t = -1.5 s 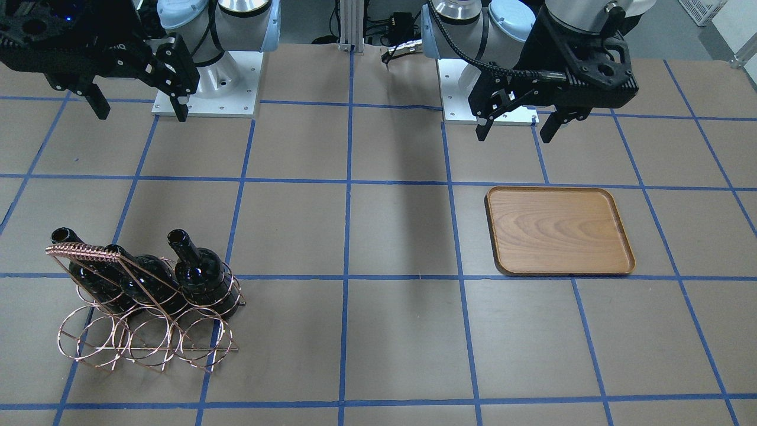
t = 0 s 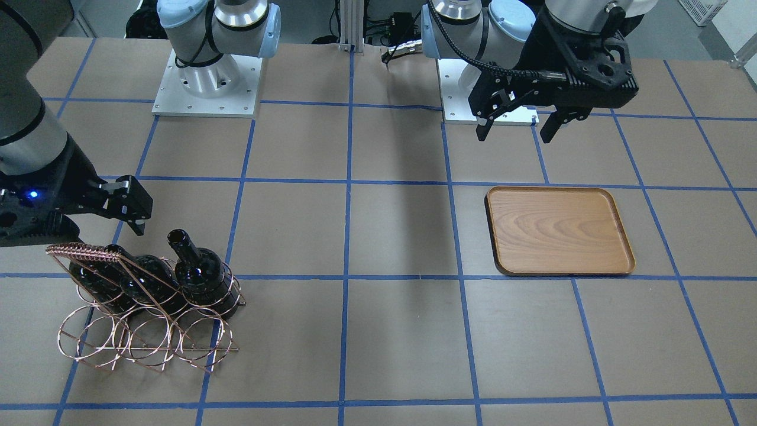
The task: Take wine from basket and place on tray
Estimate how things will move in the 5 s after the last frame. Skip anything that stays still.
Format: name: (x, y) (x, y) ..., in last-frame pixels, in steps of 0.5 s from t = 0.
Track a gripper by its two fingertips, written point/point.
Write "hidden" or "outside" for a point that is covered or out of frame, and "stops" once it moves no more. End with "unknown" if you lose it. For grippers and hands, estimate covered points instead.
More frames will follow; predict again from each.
dark wine bottle: (145, 278) (145, 278) (145, 278) (145, 278) (145, 278) (145, 278) (145, 278) (145, 278) (145, 278) (142, 261) (135, 233)
robot's right gripper: (138, 236)/(78, 241) (141, 250)/(82, 255) (147, 260)/(92, 265) (148, 265)/(100, 269) (141, 267)/(110, 269) (146, 262)/(103, 266) (148, 252)/(96, 256) (151, 251)/(101, 254) (150, 251)/(111, 253) (143, 251)/(120, 252) (135, 244)/(114, 245)

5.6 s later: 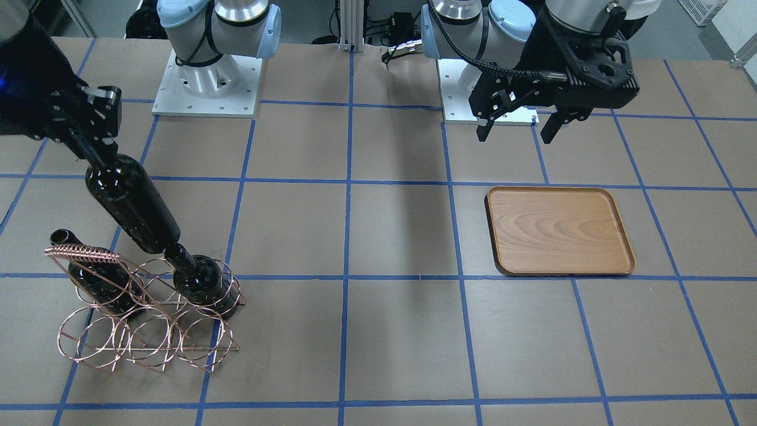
dark wine bottle: (128, 199) (237, 162) (319, 191) (361, 213) (364, 218) (368, 222) (368, 222) (368, 222) (369, 223) (369, 224) (384, 223)
robot's left gripper: (541, 138)/(483, 136) (545, 139)/(487, 137) (547, 139)/(489, 137) (547, 139)/(489, 137) (547, 139)/(489, 137) (547, 139)/(489, 137) (536, 155)/(478, 154) (456, 174)/(399, 173) (396, 188)/(345, 186) (384, 189)/(355, 187) (397, 192)/(379, 191)
robot's right gripper: (115, 154)/(91, 154) (229, 111)/(207, 109) (344, 157)/(325, 155) (368, 186)/(351, 183) (376, 194)/(359, 191) (377, 195)/(356, 191) (376, 193)/(323, 187) (234, 163)/(167, 167) (202, 142)/(135, 146) (206, 138)/(141, 142) (207, 139)/(144, 143)

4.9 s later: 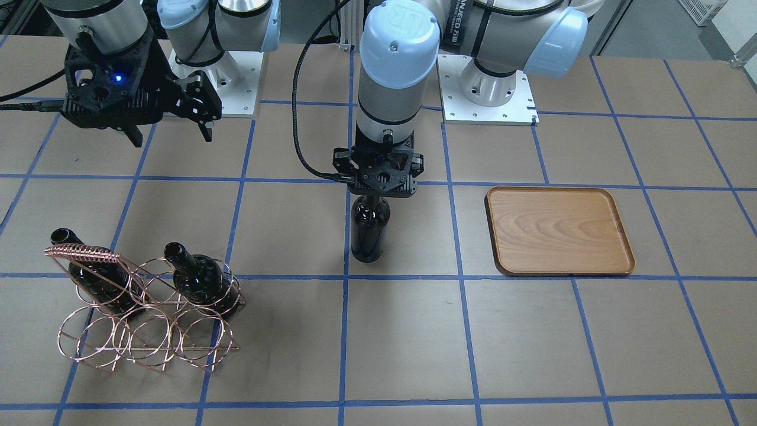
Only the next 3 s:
dark wine bottle: (370, 225) (445, 217) (520, 210) (580, 204) stops
robot's left gripper: (388, 191)/(370, 189) (490, 199)/(471, 197) (598, 183)/(580, 181) (615, 171)/(599, 170) (620, 171)/(599, 169) (656, 156)/(605, 154) (590, 119)/(531, 122)
robot's right gripper: (207, 139)/(144, 143) (206, 137)/(142, 142) (202, 129)/(137, 135) (193, 119)/(125, 124) stops

